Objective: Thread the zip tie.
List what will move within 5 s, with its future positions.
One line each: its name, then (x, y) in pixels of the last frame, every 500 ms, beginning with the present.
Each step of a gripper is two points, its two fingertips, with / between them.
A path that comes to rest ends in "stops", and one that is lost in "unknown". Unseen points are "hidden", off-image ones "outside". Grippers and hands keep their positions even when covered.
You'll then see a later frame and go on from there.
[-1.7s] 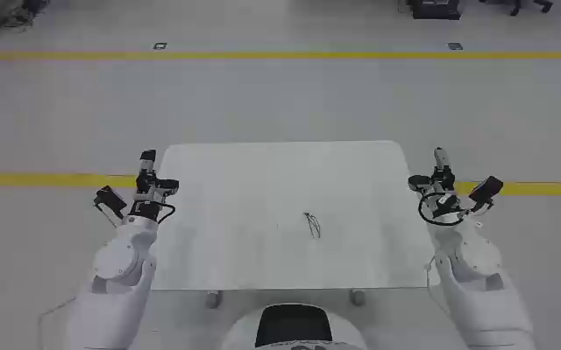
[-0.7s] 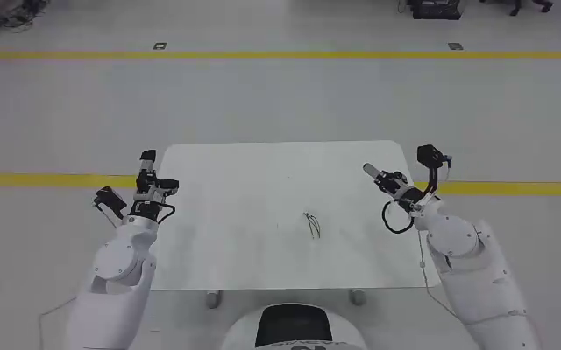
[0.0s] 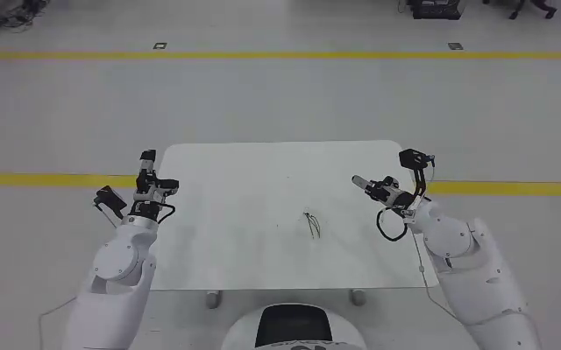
robot's right gripper: (352, 178)/(385, 185) (322, 199)/(360, 190) (319, 206)/(356, 196) (301, 211)/(340, 197) (301, 216)/(340, 203) (293, 220)/(333, 208) (293, 215)/(333, 206) (291, 213)/(331, 205) (290, 215)/(329, 206) stops

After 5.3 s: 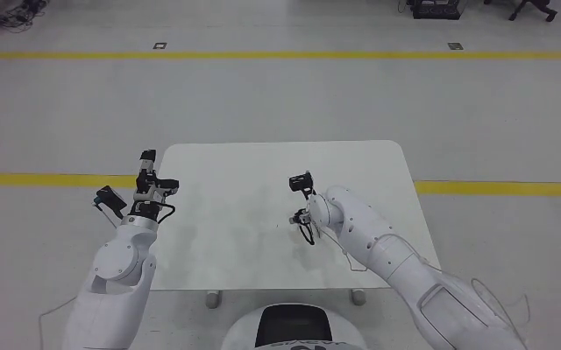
robot's right gripper: (289, 221)/(327, 211) (291, 224)/(331, 213) (289, 224)/(328, 214) (289, 224)/(328, 213) (297, 223)/(321, 217) (300, 224)/(317, 220) (304, 224)/(314, 222) stops

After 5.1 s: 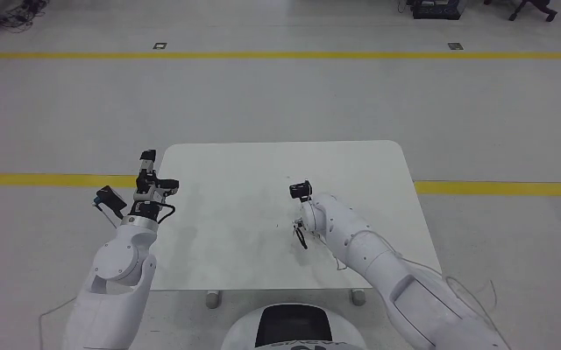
black zip tie: hidden hidden hidden hidden hidden hidden (309, 220) (314, 219) (320, 216) stops
robot's right gripper: (305, 224)/(312, 222) (306, 223)/(312, 222) (304, 222)/(311, 221) (308, 222)/(310, 221) (309, 222)/(309, 222) (306, 218)/(306, 218) (308, 218)/(308, 218) (313, 214)/(314, 214) (319, 211)/(320, 211) stops

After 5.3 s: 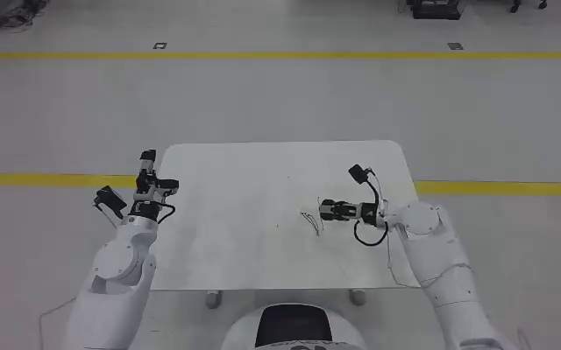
black zip tie: (321, 213) (324, 210) (323, 210) (326, 208) (337, 200) (337, 197) (337, 196) (334, 194) (333, 192) (334, 194) (329, 197)
robot's left gripper: (171, 183)/(150, 153) (171, 183)/(150, 153) (171, 183)/(150, 153) (172, 182)/(152, 152) (219, 187)/(223, 169) (241, 187)/(263, 182) (247, 185)/(273, 187) (265, 188)/(305, 214) (284, 194)/(323, 234) (286, 193)/(323, 235) (280, 188)/(319, 228)
robot's right gripper: (319, 209)/(319, 210) (322, 206)/(322, 206) (321, 205)/(321, 205) (321, 204)/(321, 204) (335, 195)/(335, 196) (337, 191)/(337, 191) (336, 191)/(336, 191) (334, 188)/(334, 189) (333, 187)/(333, 187) (332, 187)/(332, 187) (330, 195)/(330, 196)

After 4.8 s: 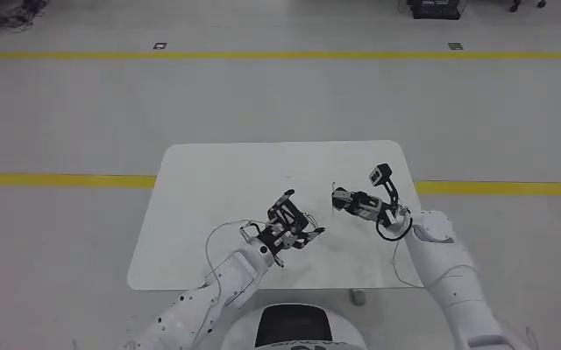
black zip tie: (332, 199) (325, 193) (321, 193) (327, 192) (332, 190) (335, 188) (333, 183) (330, 179) (329, 177) stops
robot's left gripper: (284, 188)/(322, 229) (276, 188)/(315, 227) (283, 183)/(319, 225) (296, 201)/(332, 242) (297, 208)/(330, 232) (303, 218)/(327, 226) (315, 220)/(314, 198) (324, 223)/(313, 191) (327, 218)/(303, 178) (324, 204)/(292, 166) (328, 202)/(295, 165)
robot's right gripper: (332, 194)/(331, 195) (324, 188)/(324, 188) (320, 189)/(320, 189) (333, 186)/(332, 187) (334, 185)/(334, 185) (334, 185)/(334, 185) (332, 180)/(332, 180) (330, 176)/(330, 176) (330, 173)/(330, 173) (330, 170)/(330, 170) (328, 167)/(328, 167)

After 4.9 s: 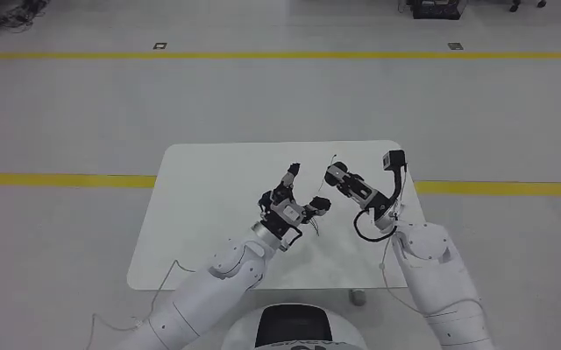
black zip tie: (326, 173) (325, 173) (326, 173) (326, 174) (325, 175) (325, 175) (322, 175) (318, 176) (316, 182) (311, 196) (309, 206)
robot's left gripper: (328, 204)/(295, 166) (329, 203)/(296, 165) (326, 193)/(308, 171) (324, 188)/(313, 175) (323, 187)/(315, 177) (325, 188)/(316, 177) (320, 183)/(320, 183) (311, 182)/(311, 182) (310, 184)/(310, 184) (304, 199)/(304, 198) (303, 203)/(303, 203)
robot's right gripper: (328, 168)/(328, 168) (327, 168)/(327, 168) (327, 169)/(327, 169) (327, 170)/(327, 170) (326, 171)/(326, 171) (326, 171)/(326, 171) (327, 171)/(327, 171) (340, 169)/(338, 178) (347, 171)/(341, 182) (361, 183)/(344, 202) (358, 194)/(341, 216)

